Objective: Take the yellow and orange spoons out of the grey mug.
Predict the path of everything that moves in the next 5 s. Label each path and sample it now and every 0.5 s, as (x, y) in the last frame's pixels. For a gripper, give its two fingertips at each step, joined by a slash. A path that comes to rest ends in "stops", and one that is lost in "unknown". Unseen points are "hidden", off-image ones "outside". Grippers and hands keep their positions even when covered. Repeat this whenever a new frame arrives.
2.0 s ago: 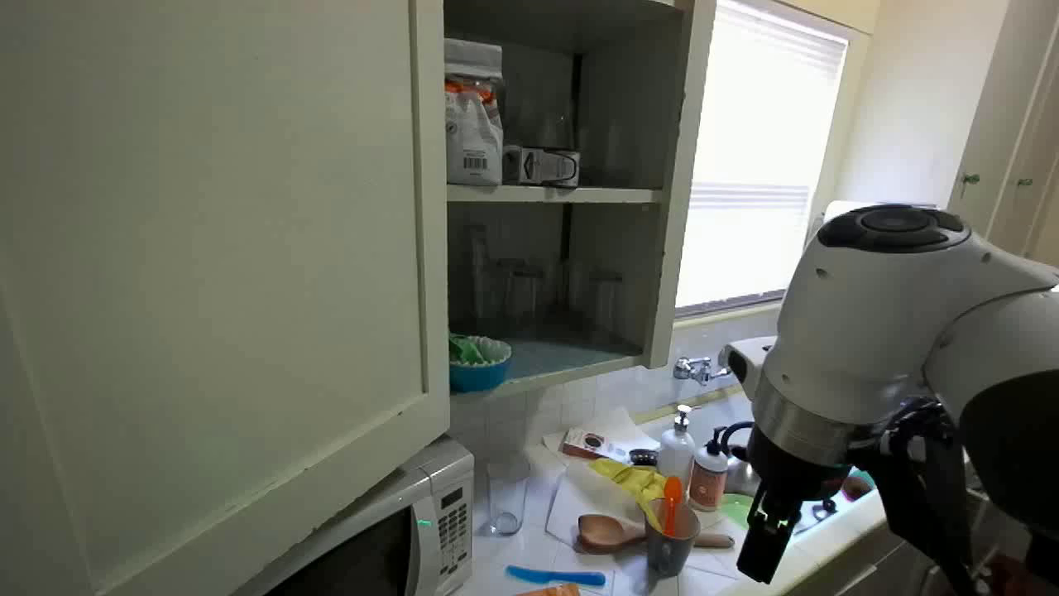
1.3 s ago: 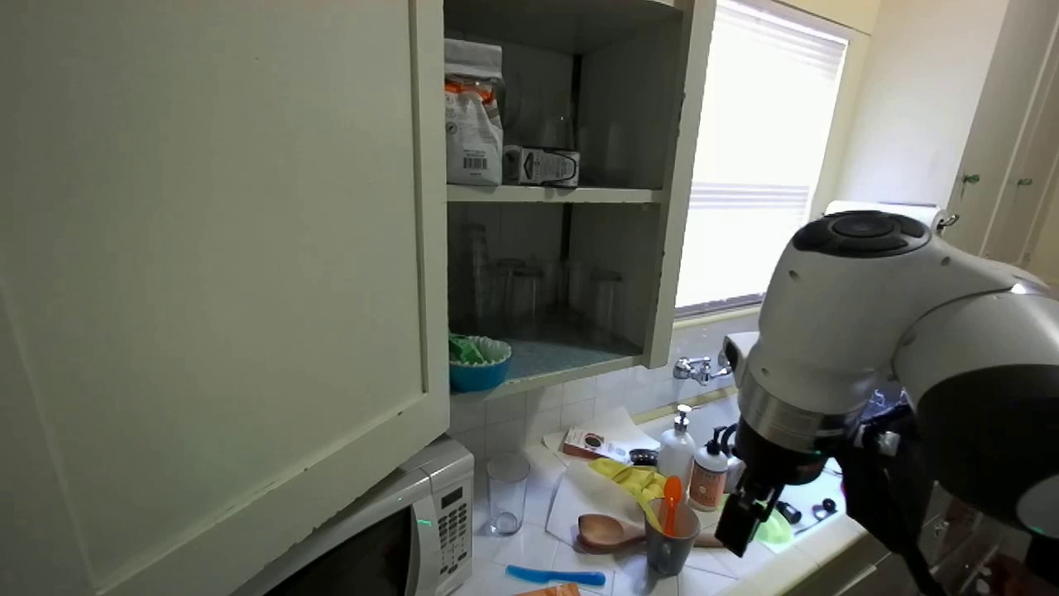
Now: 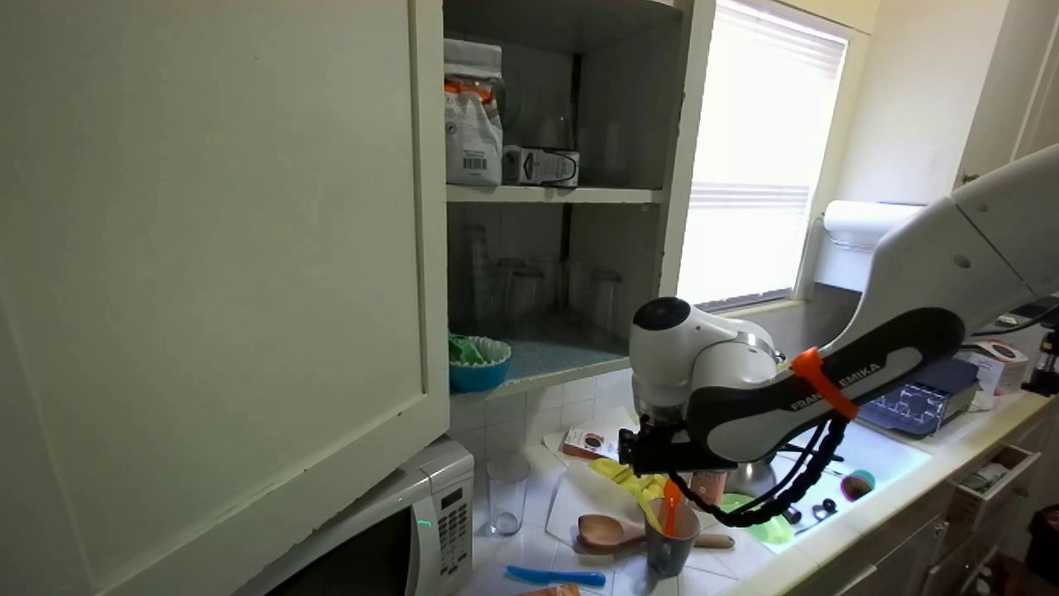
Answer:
yellow plastic spoon: (654, 518) (654, 518) (654, 518) (654, 518) (654, 518) (656, 518) (660, 517) (664, 510) (662, 493) (649, 461) hidden
gripper: (692, 469)/(641, 472) (688, 470)/(637, 473) (683, 467)/(633, 469) (667, 483)/(629, 486) (659, 490)/(633, 492) (659, 498)/(637, 499) (660, 494)/(645, 495) (662, 490)/(656, 491) (667, 479)/(661, 479) (654, 439)/(648, 439) (629, 441)/(623, 443)

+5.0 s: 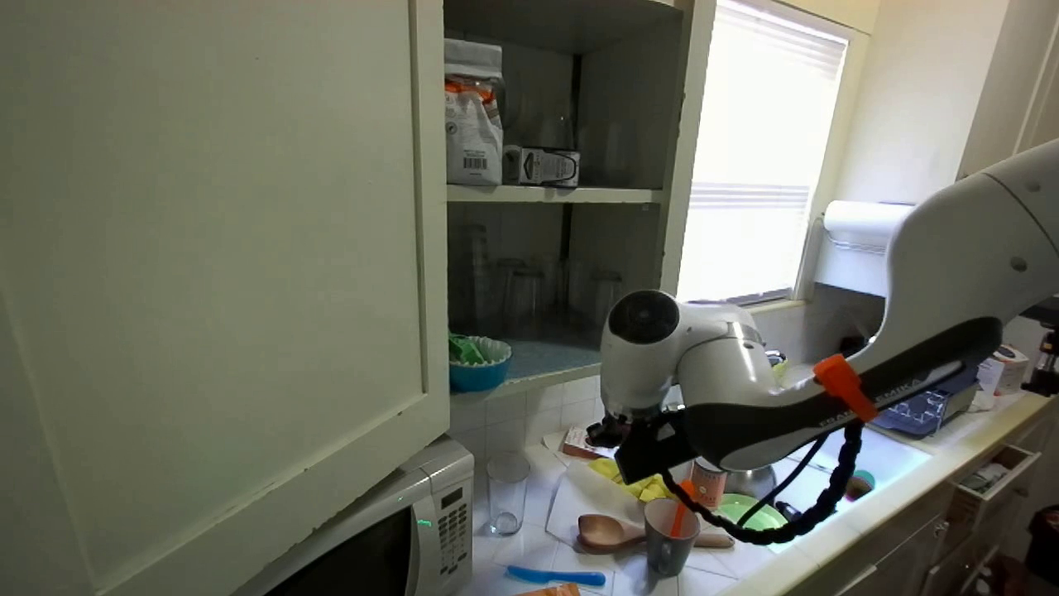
yellow plastic spoon: hidden (597, 473) (605, 480) hidden hidden (566, 536) stops
gripper: (629, 441)/(623, 443) (594, 452)/(589, 455) (597, 459)/(592, 463) (615, 469)/(611, 473) (578, 480)/(575, 484) (573, 494)/(561, 513) (576, 485)/(548, 528) (584, 469)/(545, 502) (610, 477)/(577, 506) (633, 490)/(607, 522) (640, 470)/(614, 496)

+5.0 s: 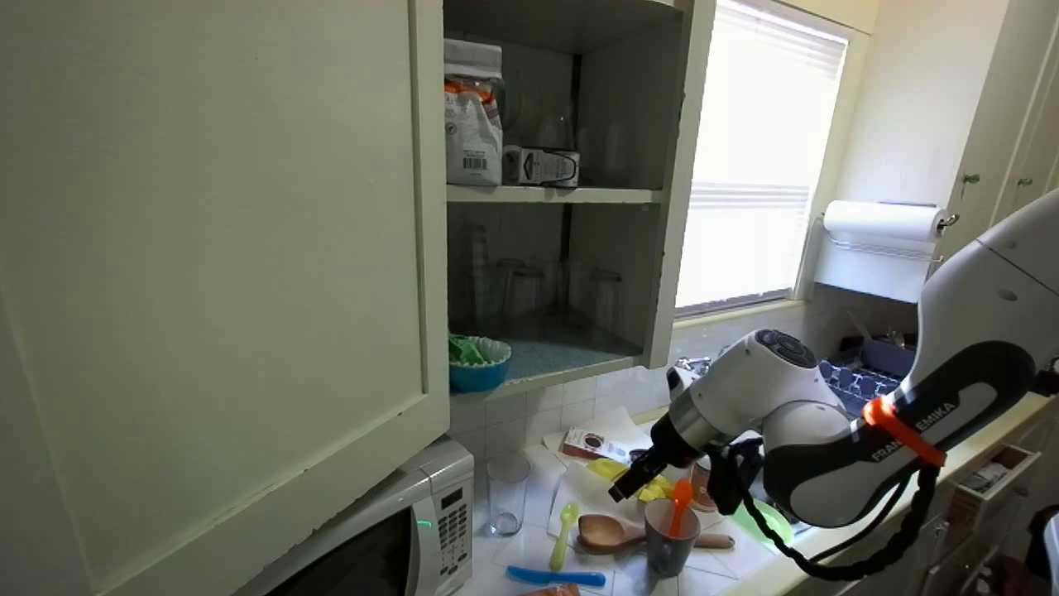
gripper: (640, 470)/(614, 496) (685, 458)/(661, 478) (725, 460)/(705, 476) (720, 468)/(711, 474) (706, 471)/(696, 478) (699, 484)/(694, 489) (697, 486)/(692, 491) (691, 486)/(689, 487) (685, 485)/(683, 487) (683, 484)/(679, 489) (674, 479)/(673, 480)

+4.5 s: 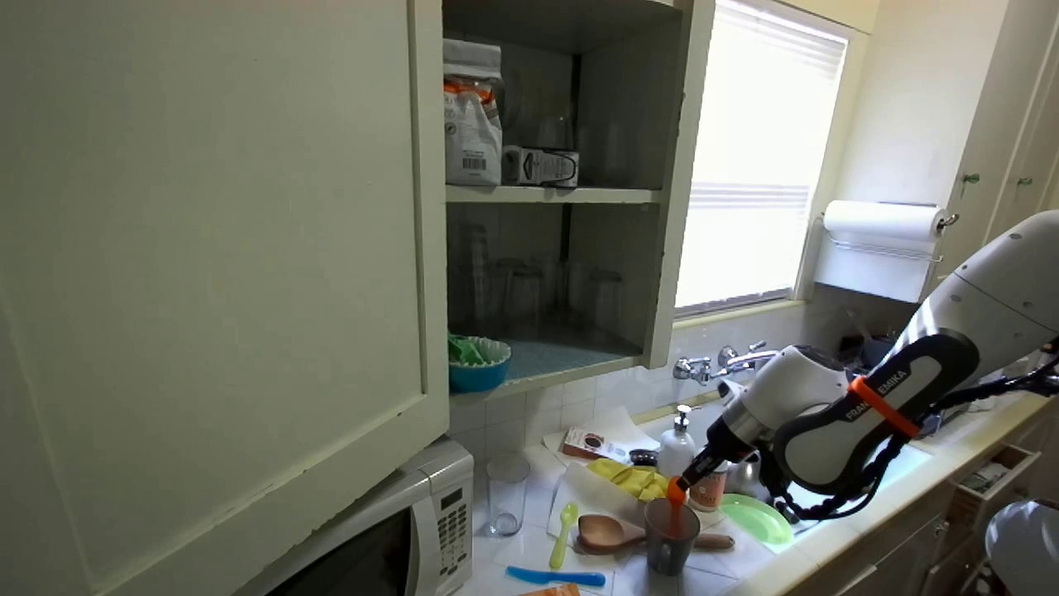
orange plastic spoon: (675, 507) (663, 499) (652, 488) (655, 464) (653, 447) (640, 454) (627, 461) (623, 477) (620, 491) stops
gripper: (683, 484)/(679, 488) (673, 479)/(673, 480) (659, 466)/(658, 467) (675, 443)/(674, 444) (677, 414)/(676, 414) (662, 414)/(661, 414) (653, 441)/(651, 441) (651, 465)/(649, 464) (644, 464)/(634, 459) (636, 469)/(609, 461) (645, 471)/(613, 476)

